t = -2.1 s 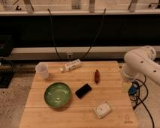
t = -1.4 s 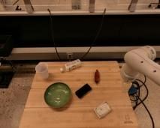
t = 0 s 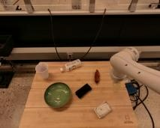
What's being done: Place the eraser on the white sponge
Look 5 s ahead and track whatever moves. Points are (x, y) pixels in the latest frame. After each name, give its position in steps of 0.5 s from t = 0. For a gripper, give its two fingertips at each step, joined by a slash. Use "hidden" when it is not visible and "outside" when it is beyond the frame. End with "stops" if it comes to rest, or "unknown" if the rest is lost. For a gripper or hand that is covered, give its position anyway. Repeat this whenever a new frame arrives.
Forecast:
robot's right gripper: (115, 92)/(110, 75) (112, 93)/(105, 76) (107, 93)/(99, 77) (102, 93)/(92, 79) (98, 93)/(88, 80) (97, 94)/(86, 81) (95, 94)/(83, 82) (94, 95)/(81, 84) (92, 96)/(80, 86) (92, 97)/(79, 87) (91, 97)/(78, 88)

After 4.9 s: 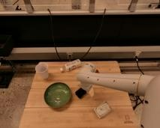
black eraser: (84, 91) (84, 91) (84, 91) (84, 91) (84, 91) (84, 91) (84, 91) (84, 92) (85, 92) (86, 93) (89, 94)
robot's right gripper: (91, 97)/(78, 87) (90, 98)/(77, 88) (90, 98)/(77, 89) (89, 99)/(76, 90) (89, 99)/(76, 90) (88, 99)/(77, 91) (86, 98)/(78, 93) (83, 96)/(81, 95) (82, 96)/(81, 95) (85, 97)/(84, 96) (86, 97)/(85, 96)

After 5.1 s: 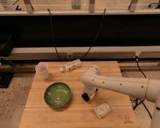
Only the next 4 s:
black eraser: (90, 94) (94, 96) (99, 97) (101, 98) (103, 100) (103, 102) (105, 104) stops
robot's right gripper: (87, 97)/(86, 97) (92, 99)/(91, 98) (97, 101)/(96, 100) (99, 102)/(98, 101) (100, 104)/(99, 103) (101, 106)/(100, 105) (102, 107)/(101, 106) (105, 110)/(100, 105) (110, 113)/(96, 101)

